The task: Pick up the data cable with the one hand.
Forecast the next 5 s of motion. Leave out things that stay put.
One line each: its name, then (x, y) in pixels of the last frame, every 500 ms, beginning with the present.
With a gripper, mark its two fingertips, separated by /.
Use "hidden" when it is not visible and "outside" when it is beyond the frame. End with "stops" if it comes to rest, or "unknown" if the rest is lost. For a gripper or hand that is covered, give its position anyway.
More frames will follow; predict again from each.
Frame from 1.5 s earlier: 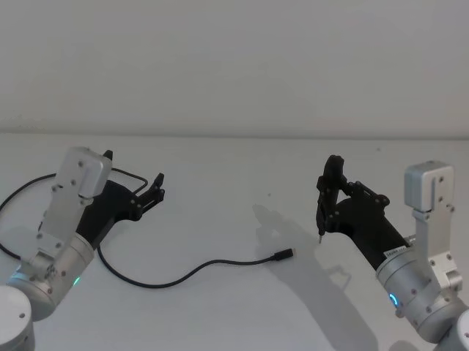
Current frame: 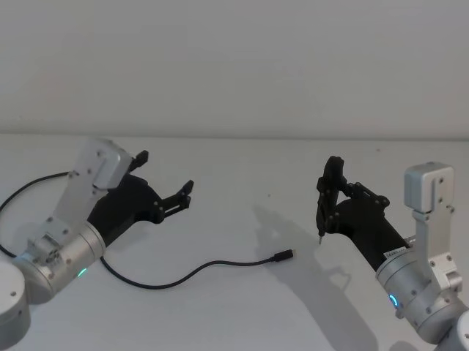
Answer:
robot's left gripper: (148, 151)/(190, 181) (176, 165)/(210, 201) (194, 195)/(217, 237) (197, 225)/(213, 264) (205, 236)/(221, 274) (211, 243)/(229, 279) (215, 245)/(233, 280) (216, 249)/(235, 283) (221, 257)/(232, 278) (222, 264)/(225, 270) (222, 265)/(224, 268)

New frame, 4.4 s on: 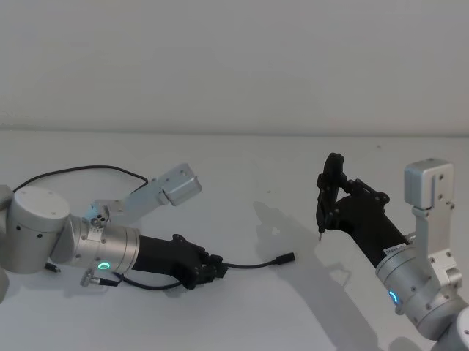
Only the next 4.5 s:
black data cable: (130, 238) (129, 238) (133, 233) (137, 227) (139, 225) stops
black screwdriver: (328, 194) (328, 194) (327, 185) (324, 175) (319, 166) (313, 166) (313, 164) stops
robot's left gripper: (222, 263)/(227, 271) (222, 265)/(224, 268) (225, 252)/(227, 255) (231, 238)/(233, 241) (233, 234)/(235, 237) stops
robot's right gripper: (321, 177)/(335, 173) (321, 177)/(335, 173) (321, 168)/(335, 164) (319, 156)/(333, 153) (314, 146)/(328, 143) (308, 146)/(321, 142) (307, 145)/(320, 141) stops

